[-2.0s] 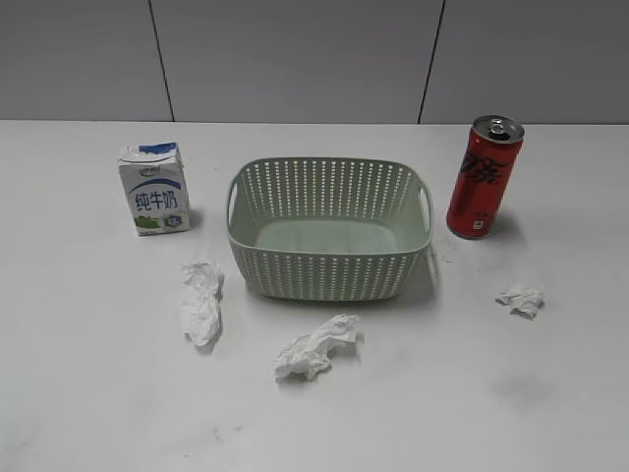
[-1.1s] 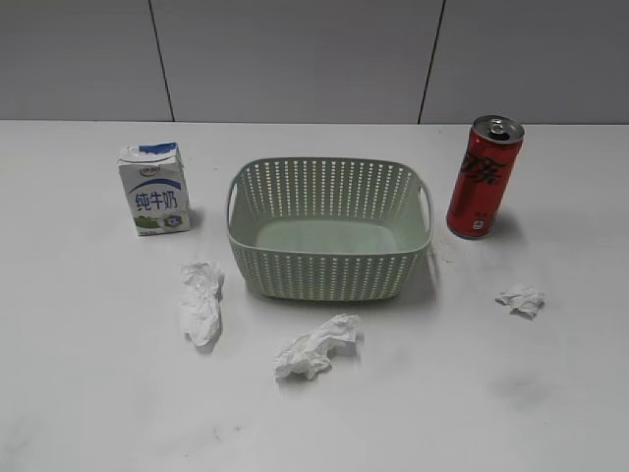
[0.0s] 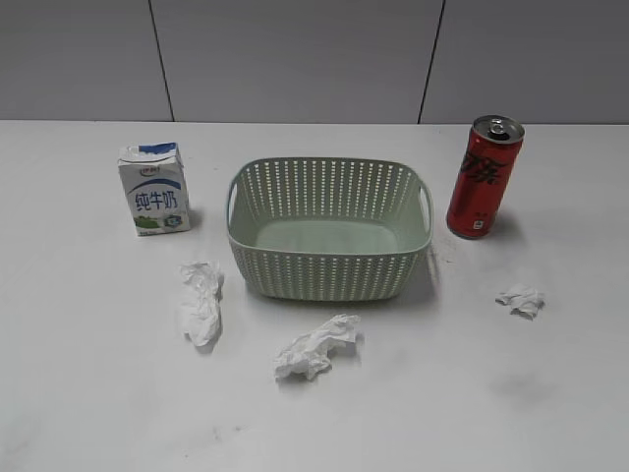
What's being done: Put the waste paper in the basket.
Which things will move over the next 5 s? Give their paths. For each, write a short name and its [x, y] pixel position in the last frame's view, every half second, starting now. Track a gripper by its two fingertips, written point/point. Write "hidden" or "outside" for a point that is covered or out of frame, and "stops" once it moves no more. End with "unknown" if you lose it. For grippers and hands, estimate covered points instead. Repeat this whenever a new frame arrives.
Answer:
small crumpled white paper: [521, 300] [521, 300] [521, 300] [521, 300] [521, 300] [521, 300] [474, 238] [426, 173] hidden [339, 241] [338, 244]
robot's right gripper: outside outside outside [578, 280]/outside [503, 279]/[551, 261] [501, 309]/[544, 294] [525, 305]/[526, 304] [476, 249]/[476, 248] [364, 153]/[367, 152] [329, 183]/[374, 162] [334, 259]/[372, 219]

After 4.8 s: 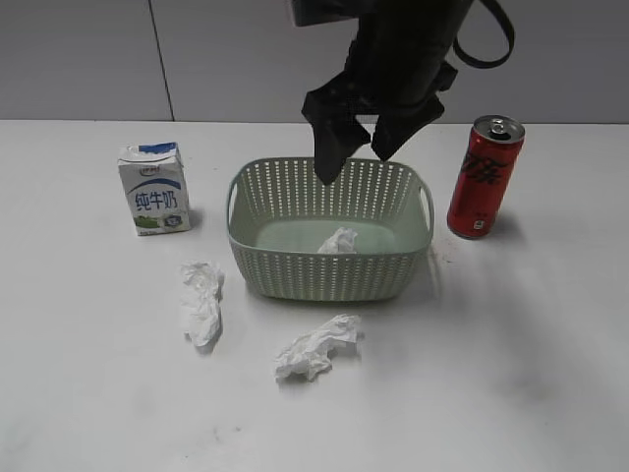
twisted crumpled white paper: [316, 348] [316, 348] [316, 348] [320, 343] [321, 290] [316, 203] [313, 202] [302, 233] [293, 232] stops
robot's right gripper: [323, 176]/[373, 157] [345, 392]/[328, 323] [314, 395]/[278, 340] [300, 377]/[281, 345] [290, 356]/[290, 356] [239, 233]/[239, 233] [303, 120]/[303, 120] [280, 181]/[321, 153] [348, 68]/[399, 51] [537, 43]/[594, 35] outside

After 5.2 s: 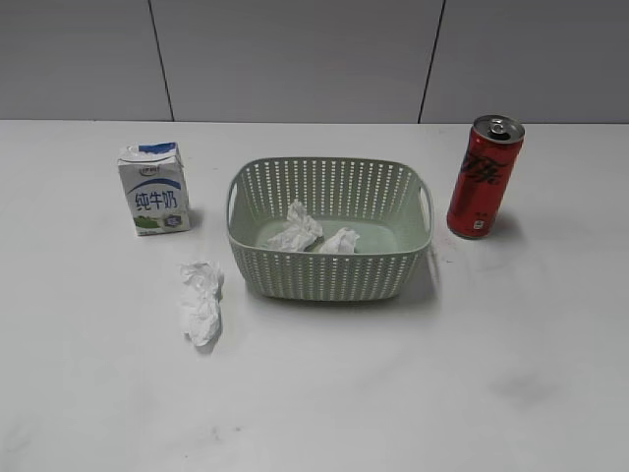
small crumpled white paper: [338, 244] [338, 244] [338, 244] [338, 244] [338, 244] [338, 244] [338, 244] [338, 244] [347, 242] [354, 242] [354, 242]
long crumpled white paper: [200, 303] [200, 303] [200, 303] [200, 303] [200, 303] [200, 308] [186, 263] [237, 210] [307, 218] [322, 238] [322, 238]
robot's left gripper: outside outside outside [56, 231]/[113, 253] [163, 272]/[213, 292] [191, 312]/[232, 333] [197, 275]/[201, 277] [246, 161]/[249, 162] [279, 185]/[327, 199] [143, 82]/[202, 92] outside

